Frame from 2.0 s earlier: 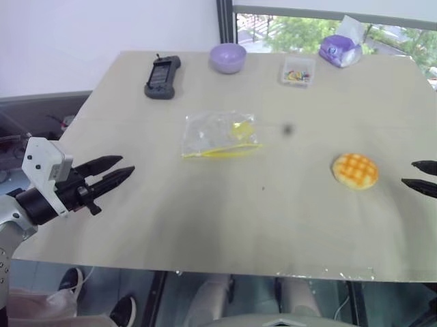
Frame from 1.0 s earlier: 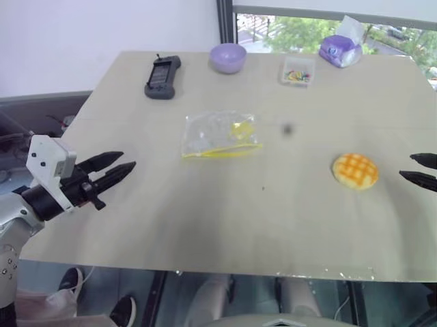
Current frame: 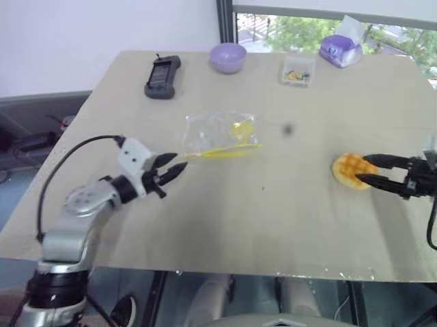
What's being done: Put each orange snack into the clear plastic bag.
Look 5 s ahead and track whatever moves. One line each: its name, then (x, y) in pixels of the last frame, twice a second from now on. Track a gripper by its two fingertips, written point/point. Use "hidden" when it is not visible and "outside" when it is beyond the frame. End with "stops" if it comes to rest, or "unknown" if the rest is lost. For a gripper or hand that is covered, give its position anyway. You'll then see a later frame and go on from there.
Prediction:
clear plastic bag with yellow zipper: (221, 135) (224, 134) (227, 131) (224, 131) (221, 130) (221, 129) (225, 129) (228, 133) (238, 141) (240, 141) (243, 141)
left gripper: (178, 154)/(188, 162) (191, 144)/(199, 154) (193, 146)/(200, 157) (187, 143)/(193, 153) (177, 140)/(184, 150) (170, 131)/(177, 141) (190, 133)/(193, 136) (190, 143)/(193, 145) (218, 152)/(221, 153) (196, 152)/(198, 154) (205, 152)/(207, 153)
right gripper: (363, 157)/(354, 175) (328, 148)/(322, 168) (328, 151)/(322, 170) (331, 151)/(324, 169) (332, 150)/(325, 169) (333, 150)/(326, 168) (333, 150)/(325, 168) (334, 151)/(326, 169) (318, 158)/(310, 178) (315, 151)/(307, 172) (321, 150)/(313, 171)

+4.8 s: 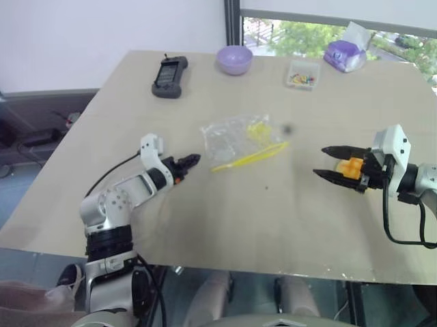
clear plastic bag with yellow zipper: (242, 142) (246, 141) (248, 142) (257, 146) (270, 149) (268, 146) (264, 149) (260, 153) (252, 154) (243, 147) (239, 146)
left gripper: (199, 155)/(201, 157) (213, 147)/(215, 148) (217, 147)/(220, 152) (224, 151)/(226, 155) (238, 149)/(240, 150) (238, 144)/(240, 146) (236, 148)/(238, 149) (224, 149)/(231, 152) (217, 153)/(230, 164) (230, 162)/(240, 181) (229, 160)/(239, 179)
right gripper: (321, 149)/(313, 170) (320, 151)/(312, 171) (320, 151)/(312, 171) (315, 151)/(307, 172) (307, 159)/(300, 178) (298, 159)/(294, 178) (296, 158)/(296, 168) (295, 153)/(296, 157) (291, 145)/(291, 149) (283, 140)/(282, 144) (279, 139)/(278, 142)

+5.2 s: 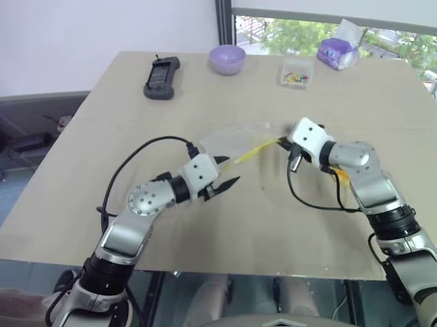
clear plastic bag with yellow zipper: (238, 145) (234, 145) (233, 145) (232, 143) (232, 136) (241, 124) (252, 119) (263, 131) (267, 133) stops
left gripper: (230, 158)/(240, 177) (227, 159)/(238, 177) (229, 164)/(231, 168) (225, 160)/(227, 162) (221, 148)/(223, 151) (222, 140)/(224, 142) (227, 134)/(229, 136) (225, 135)/(228, 137) (229, 137)/(231, 140) stops
right gripper: (278, 139)/(277, 142) (274, 140)/(272, 144) (273, 140)/(272, 144) (273, 140)/(271, 144) (272, 138)/(271, 142) (278, 131)/(276, 135) (289, 122)/(286, 131) (289, 110)/(279, 136) (258, 110)/(247, 136) (255, 106)/(244, 133) (265, 102)/(252, 132)

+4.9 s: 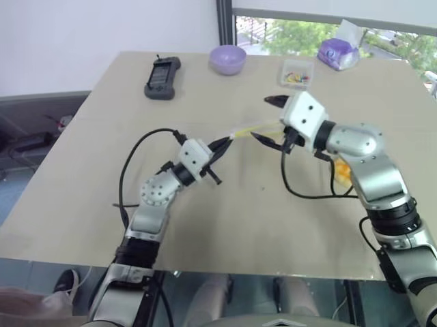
clear plastic bag with yellow zipper: (268, 132) (267, 133) (266, 134) (259, 137) (260, 137) (258, 127) (259, 125) (259, 127) stops
round orange waffle-pattern bun: (355, 171) (355, 171) (355, 171) hidden hidden (355, 171) (355, 171) (355, 171) (349, 172) (347, 172) (322, 164)
left gripper: (231, 137)/(233, 140) (231, 136)/(233, 139) (231, 136)/(234, 139) (243, 139)/(245, 142) (244, 139)/(246, 141) (236, 134)/(238, 137) (232, 131)/(234, 134) (235, 134)/(237, 136) (235, 134)/(237, 136) (234, 134)/(236, 137) (238, 137)/(240, 139)
right gripper: (264, 99)/(250, 132) (269, 116)/(262, 133) (273, 131)/(272, 134) (262, 134)/(262, 137) (261, 123)/(258, 149) (271, 109)/(265, 145) (341, 115)/(319, 142) (370, 159)/(343, 169) (358, 166)/(335, 172) (348, 168)/(340, 171) (321, 160)/(317, 163)

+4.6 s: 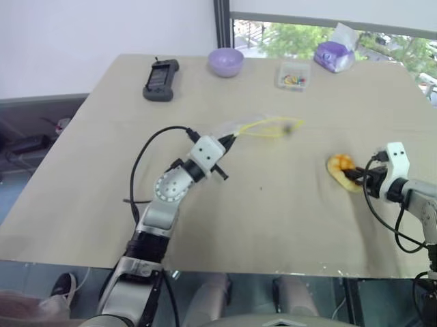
clear plastic bag with yellow zipper: (259, 128) (258, 130) (257, 133) (257, 136) (251, 141) (250, 137) (253, 133) (264, 138) stops
round orange waffle-pattern bun: (346, 172) (315, 161) (285, 151) (280, 138) (274, 146) (256, 133) (268, 128) (269, 141) stops
left gripper: (234, 134)/(236, 137) (239, 137)/(241, 140) (244, 140)/(246, 143) (247, 152)/(249, 155) (254, 153)/(256, 155) (257, 148)/(259, 151) (253, 138)/(255, 141) (247, 134)/(249, 137) (246, 136)/(248, 140) stops
right gripper: (346, 169)/(341, 171) (315, 158)/(311, 160) (284, 147)/(280, 150) (280, 132)/(276, 134) (274, 144)/(270, 147) (258, 130)/(252, 134) (272, 127)/(258, 138) (287, 138)/(270, 153) (323, 129)/(312, 159) (308, 138)/(304, 158) (305, 142)/(302, 146)

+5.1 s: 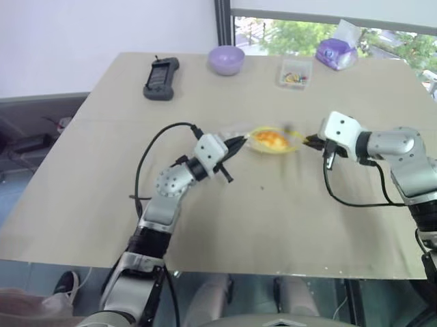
clear plastic bag with yellow zipper: (262, 138) (253, 127) (244, 117) (267, 119) (262, 151) (260, 150) (258, 150) (256, 151) stops
round orange waffle-pattern bun: (270, 140) (257, 135) (244, 129) (266, 132) (265, 150) stops
left gripper: (245, 136)/(247, 139) (243, 117)/(245, 121) (241, 99)/(244, 102) (247, 90)/(249, 92) (246, 146)/(248, 149) (247, 149)/(250, 152) (245, 150)/(247, 153) stops
right gripper: (305, 138)/(303, 142) (307, 127)/(305, 132) (309, 117)/(307, 121) (316, 107)/(314, 111) (310, 117)/(307, 126) (275, 131)/(266, 158) (255, 139)/(251, 155) (247, 143)/(247, 154) (246, 146)/(247, 157) (244, 149)/(244, 160) (242, 148)/(243, 159)

